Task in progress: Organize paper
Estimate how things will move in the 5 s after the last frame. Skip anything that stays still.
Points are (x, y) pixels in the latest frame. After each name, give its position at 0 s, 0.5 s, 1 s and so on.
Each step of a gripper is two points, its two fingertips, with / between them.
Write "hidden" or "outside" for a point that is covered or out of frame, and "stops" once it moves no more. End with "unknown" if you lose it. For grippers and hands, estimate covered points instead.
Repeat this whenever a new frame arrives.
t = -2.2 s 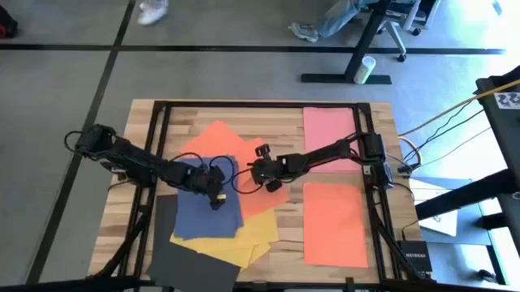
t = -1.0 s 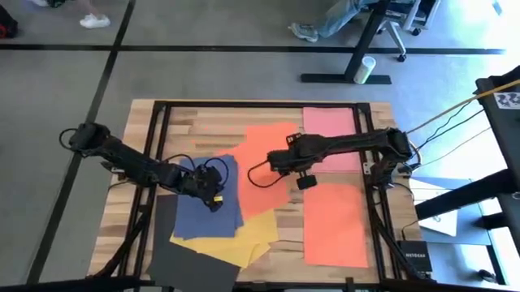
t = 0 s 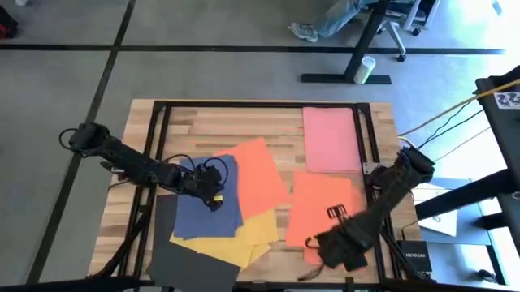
orange paper sheet: (319, 211) (332, 220) (336, 222) stops
right gripper: (318, 240)/(320, 242) (333, 251)/(335, 253) (338, 255)/(340, 257) (337, 256)/(340, 260) (334, 253)/(339, 259) (330, 246)/(335, 254) (314, 223)/(319, 234) (284, 177)/(287, 191) (275, 187)/(279, 202) (269, 193)/(274, 207) (264, 198)/(269, 211)

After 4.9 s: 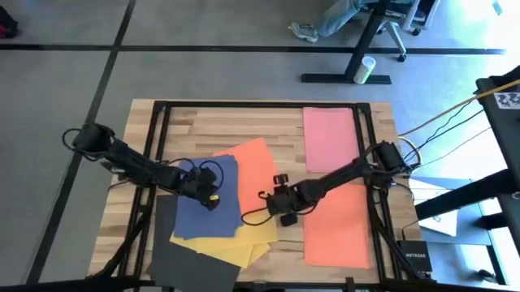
orange paper sheet: (250, 178) (250, 178) (250, 178) (243, 175) (240, 174) (240, 174) (240, 173) (239, 172) (240, 170) (259, 169) (285, 184)
right gripper: (264, 197)/(269, 211) (265, 200)/(270, 213) (271, 203)/(275, 213) (266, 196)/(269, 207) (264, 193)/(267, 204) (261, 199)/(266, 209) (258, 197)/(261, 206) (258, 199)/(260, 203) (257, 200)/(258, 202) (268, 195)/(269, 197) (280, 199)/(282, 201)

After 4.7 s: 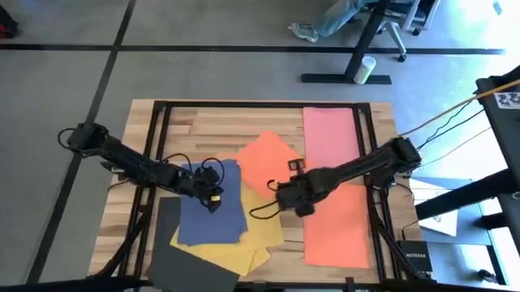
orange paper sheet: (271, 169) (294, 194) (317, 219) (322, 224) (321, 219) (322, 215) (322, 214) (324, 214) (325, 214) (327, 215) (332, 220)
right gripper: (275, 191)/(277, 194) (283, 204)/(285, 206) (291, 216)/(293, 219) (292, 218)/(294, 221) (298, 223)/(302, 231) (295, 223)/(301, 232) (275, 185)/(278, 196) (270, 172)/(272, 182) (269, 167)/(271, 176) (269, 163)/(271, 171) (272, 163)/(273, 170)

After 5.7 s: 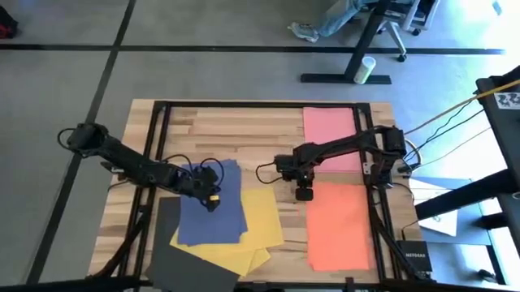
blue paper sheets: (211, 202) (211, 202) (211, 202) (211, 202) (212, 196) (213, 183) (211, 171) (210, 169) (210, 168) (208, 158) (203, 151)
left gripper: (213, 194)/(214, 190) (213, 194)/(214, 190) (213, 194)/(214, 190) (212, 188)/(214, 184) (215, 182)/(216, 178) (216, 171)/(217, 167) (215, 159)/(216, 155) (219, 161)/(219, 157) (214, 185)/(215, 181) (213, 180)/(214, 176) (211, 173)/(213, 169)
right gripper: (275, 162)/(276, 169) (275, 167)/(276, 173) (275, 176)/(277, 182) (270, 173)/(272, 180) (260, 177)/(262, 184) (257, 182)/(258, 187) (257, 188)/(258, 193) stops

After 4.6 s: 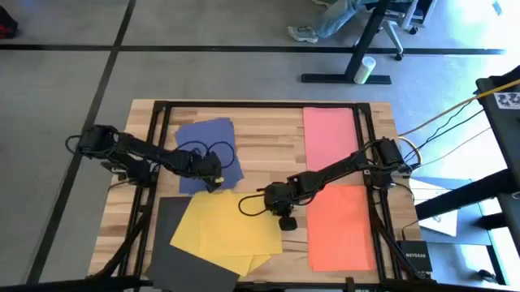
blue paper sheets: (207, 155) (202, 150) (202, 150) (202, 150) (200, 148) (200, 148) (200, 147) (199, 146) (194, 145) stops
left gripper: (213, 178)/(214, 174) (210, 172)/(212, 168) (215, 181)/(217, 177) (220, 190)/(223, 186) (223, 180)/(225, 176) (218, 182)/(220, 178) (209, 195)/(211, 192) (201, 201)/(204, 198) stops
right gripper: (257, 189)/(258, 194) (257, 189)/(258, 194) (257, 189)/(258, 194) (257, 189)/(258, 194) (257, 189)/(258, 194) (253, 186)/(255, 191) (240, 153)/(242, 160) (228, 145)/(229, 153) (219, 145)/(220, 152) stops

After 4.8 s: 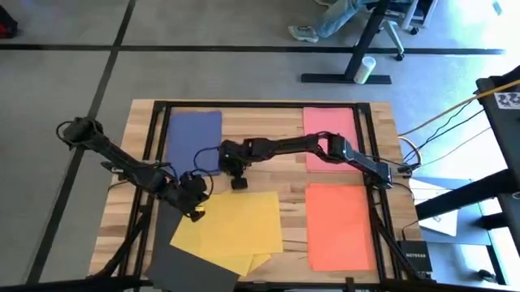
left gripper: (199, 202)/(202, 199) (199, 205)/(202, 202) (199, 205)/(202, 202) (198, 199)/(202, 196) (198, 193)/(201, 189) (198, 185)/(200, 181) (197, 181)/(199, 177) stops

